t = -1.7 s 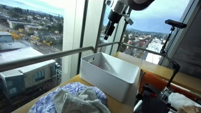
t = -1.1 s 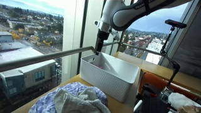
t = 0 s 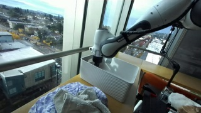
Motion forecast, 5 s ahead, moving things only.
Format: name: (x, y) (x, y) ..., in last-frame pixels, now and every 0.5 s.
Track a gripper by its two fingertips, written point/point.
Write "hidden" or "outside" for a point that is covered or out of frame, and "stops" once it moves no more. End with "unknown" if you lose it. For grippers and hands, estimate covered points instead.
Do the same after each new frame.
pink cloth: hidden hidden (93, 60) (91, 33) (89, 14) (86, 46) (83, 77) (79, 104) (78, 100) (78, 96) (78, 96)
gripper: (97, 69)/(94, 76) (96, 73)/(95, 76) (97, 58)/(96, 59) (94, 32)/(93, 33) (95, 7)/(95, 7) (91, 36)/(91, 37) (92, 80)/(93, 83) (87, 100)/(88, 104) (80, 84)/(82, 95) (83, 48)/(88, 57) (83, 52)/(90, 61)

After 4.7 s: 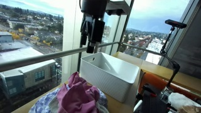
pink cloth: (78, 96) (78, 96) (79, 99) (85, 98) (88, 87) (91, 69) (97, 59) (103, 49) (108, 45) (107, 59) (106, 73)
grey towel: (78, 106) (78, 106) (79, 106) (82, 104) (82, 98) (82, 93) stops
purple checkered garment: (68, 102) (68, 102) (68, 102) (70, 101) (71, 98) (71, 95) stops
gripper: (83, 45)/(89, 52) (82, 67)/(90, 78) (79, 97)/outside (87, 98)/(94, 111) (90, 90)/(93, 96) (94, 70)/(95, 70) (98, 31)/(98, 31) (111, 35)/(111, 35) (112, 51)/(112, 51) (112, 56)/(114, 59) (104, 42)/(110, 48)

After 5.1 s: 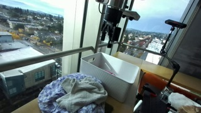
grey towel: (82, 93) (82, 93) (82, 93) (83, 94) (83, 92) (82, 88) (82, 89) (82, 91) stops
gripper: (103, 41)/(109, 47) (90, 47)/(99, 57) (83, 72)/(92, 84) (87, 96)/(96, 109) (86, 96)/(95, 108) (87, 89)/(92, 95) (95, 69)/(95, 69) (100, 41)/(100, 41) (100, 36)/(102, 38) (96, 38)/(101, 42) (78, 62)/(90, 73)

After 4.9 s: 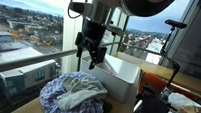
grey towel: (82, 91) (81, 95) (79, 99) (73, 94) (66, 67) (77, 23) (91, 1) hidden hidden hidden hidden
purple checkered garment: (71, 94) (70, 96) (68, 98) (65, 99) (58, 89) (59, 56) (76, 27) (91, 16) (102, 10) (114, 4) (122, 2)
dark navy garment: hidden hidden hidden hidden (62, 105) (56, 76) (71, 36) (88, 11) hidden hidden hidden
olive green cloth: (106, 107) (105, 107) (104, 107) hidden hidden (83, 69) (96, 27) (111, 3) hidden hidden hidden
peach cloth with orange trim: hidden hidden hidden hidden hidden hidden (73, 77) (91, 45) (104, 33) (118, 22) (128, 15)
gripper: (79, 56)/(91, 68) (76, 97)/(89, 108) (73, 112)/outside outside (60, 83)/(60, 83) (67, 26)/(67, 26) outside outside outside outside outside

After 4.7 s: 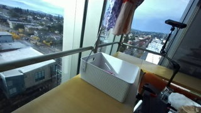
purple checkered garment: (119, 2) (124, 2) (128, 2) (129, 3) (121, 9) (113, 14) (111, 17) (107, 20) (108, 24) (112, 29) (113, 35)
dark navy garment: hidden hidden hidden hidden hidden (117, 3) (112, 7) (106, 11) (106, 18) (110, 26) (110, 36)
olive green cloth: hidden hidden hidden hidden hidden hidden (129, 1) (124, 2) (123, 7) (126, 16) (126, 27)
peach cloth with orange trim: (124, 16) (131, 15) (137, 13) (137, 16) (124, 25) (112, 34) (110, 39) (105, 45) (105, 52) (110, 60) hidden
gripper: outside outside outside outside outside outside outside outside outside outside (119, 1)/(119, 1)

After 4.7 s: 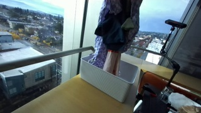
grey towel: hidden hidden (119, 20) (118, 25) (115, 33) (113, 42) (115, 53) (116, 65) (117, 67) stops
purple checkered garment: (114, 31) (112, 39) (110, 46) (109, 51) (107, 56) (106, 60) (107, 65) (109, 71) stops
dark navy garment: (111, 30) (110, 41) (108, 52) (108, 59) (109, 63) (111, 67) hidden hidden hidden hidden hidden
olive green cloth: (128, 19) (124, 33) (121, 47) (119, 56) (118, 61) (117, 66) hidden hidden hidden hidden hidden
gripper: outside (117, 8)/(117, 8) (116, 22)/(116, 22) (112, 37)/(112, 37) (110, 48)/(111, 48) (109, 47)/(112, 47) (107, 49)/(114, 47) (101, 47)/(112, 45) (90, 51)/(101, 51) (90, 60)/(101, 60) (92, 63)/(102, 63)

